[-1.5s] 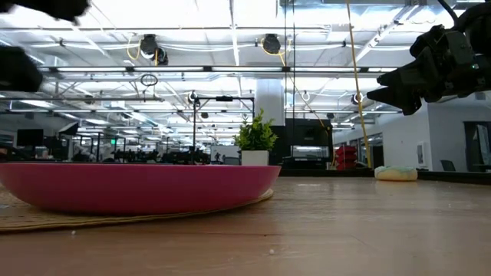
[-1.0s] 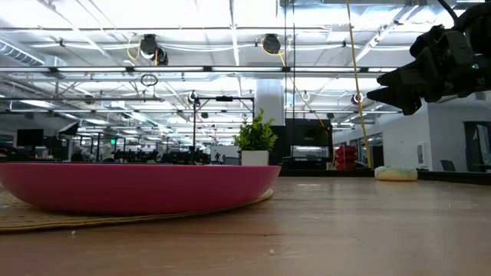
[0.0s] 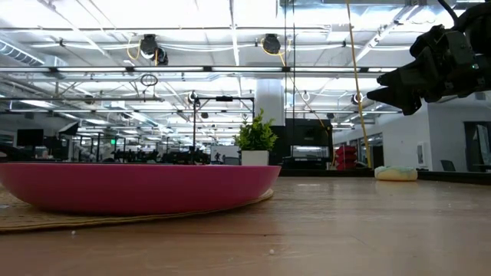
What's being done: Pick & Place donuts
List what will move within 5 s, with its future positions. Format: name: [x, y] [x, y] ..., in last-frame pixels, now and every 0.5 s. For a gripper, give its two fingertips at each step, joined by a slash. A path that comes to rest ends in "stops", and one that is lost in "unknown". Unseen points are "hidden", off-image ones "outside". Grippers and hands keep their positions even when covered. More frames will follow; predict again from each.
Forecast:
pink plate: [137, 188] [148, 187] [158, 186] [167, 186] stops
woven placemat: [115, 205] [120, 203] [125, 202] [129, 201] stops
golden donut: hidden hidden hidden hidden hidden hidden hidden [101, 71] [142, 112] [149, 159] [146, 169]
robot's left gripper: outside outside outside outside outside outside outside [63, 36]/[61, 36] [150, 97]/[149, 98] [149, 157]/[149, 158] [141, 167]/[137, 169]

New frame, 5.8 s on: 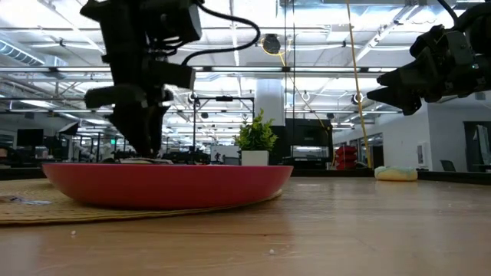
robot's left gripper: [156, 151]/[145, 158] [178, 74]/[168, 68] [137, 7]/outside [127, 37]/[118, 22] [132, 75]/[124, 64] [131, 87]/[124, 77] [130, 88]/[122, 79] [132, 92]/[126, 86] [130, 98]/[125, 93] stops
robot's right gripper: [372, 109]/[367, 118] [372, 109]/[367, 118] [372, 109]/[367, 118] [372, 109]/[367, 118] [372, 109]/[367, 118] [372, 109]/[367, 118] [372, 109]/[367, 118] [372, 109]/[367, 118] [372, 109]/[367, 118] [370, 65]/[364, 82] [372, 52]/[366, 70]

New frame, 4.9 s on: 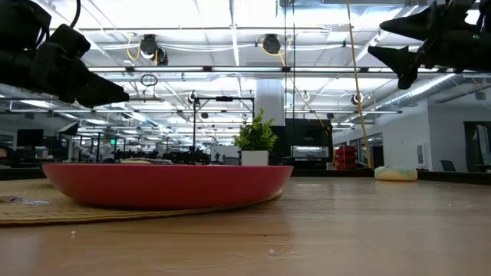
blue-frosted donut: [396, 173] [396, 173] [396, 173] [396, 173] [396, 173] [396, 173] [396, 173] [395, 173] [381, 167] [317, 134] [264, 93]
robot's right gripper: [372, 52]/[366, 70] [369, 79]/[376, 91] [371, 96]/[381, 106] [377, 114]/[394, 116] [388, 161]/[408, 157] [387, 177]/[407, 173] [382, 181]/[401, 177] [386, 180]/[397, 178] [382, 177]/[384, 177] [316, 133]/[316, 133] [275, 74]/[275, 74]

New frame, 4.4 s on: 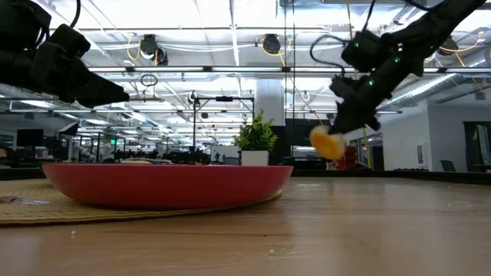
golden donut: [146, 169] [146, 169] [146, 169] [146, 169] [146, 169] [146, 169] [146, 169] [151, 169] [153, 169] stops
blue-frosted donut: [328, 143] [275, 101] [217, 73] [154, 100] [93, 105] [85, 112] [90, 131] [108, 158] stops
robot's right gripper: [328, 143]/[328, 143] [282, 82]/[282, 82] [222, 72]/[222, 72] [160, 102]/[160, 102] [105, 107]/[105, 107] [108, 140]/[108, 140] [96, 133]/[96, 133] [123, 164]/[123, 164] [119, 165]/[120, 163] [110, 157]/[119, 147] [166, 112]/[175, 105]

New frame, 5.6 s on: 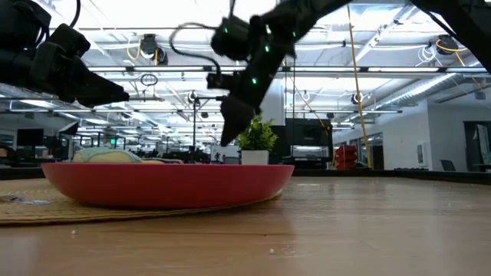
white-frosted donut: hidden [222, 168] [219, 166] hidden hidden hidden hidden hidden [206, 142] [195, 135] [183, 127]
robot's right gripper: [220, 146]/[227, 140] [230, 172]/[239, 163] [223, 169]/[232, 163] [228, 169]/[239, 162] [224, 167]/[237, 161] [225, 175]/[237, 170] [226, 174]/[236, 170] [223, 171]/[230, 168] [209, 137]/[217, 137] [184, 110]/[189, 115] [188, 125]/[196, 128]

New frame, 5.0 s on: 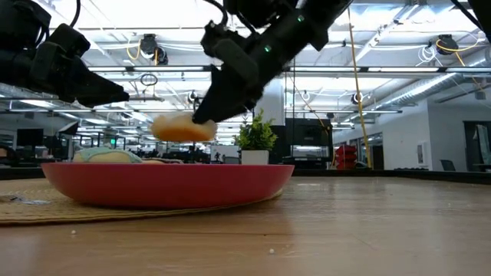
white-frosted donut: [183, 127] [156, 144] [160, 146] [160, 147] stops
robot's right gripper: [188, 125]/[196, 128] [163, 138]/[172, 139] [167, 145]/[176, 145] [173, 152]/[182, 152] [165, 147]/[177, 147] [165, 145]/[180, 146] [168, 123]/[180, 125] [208, 62]/[214, 71] [278, 39]/[275, 54] [299, 49]/[294, 64] [327, 48]/[325, 64]

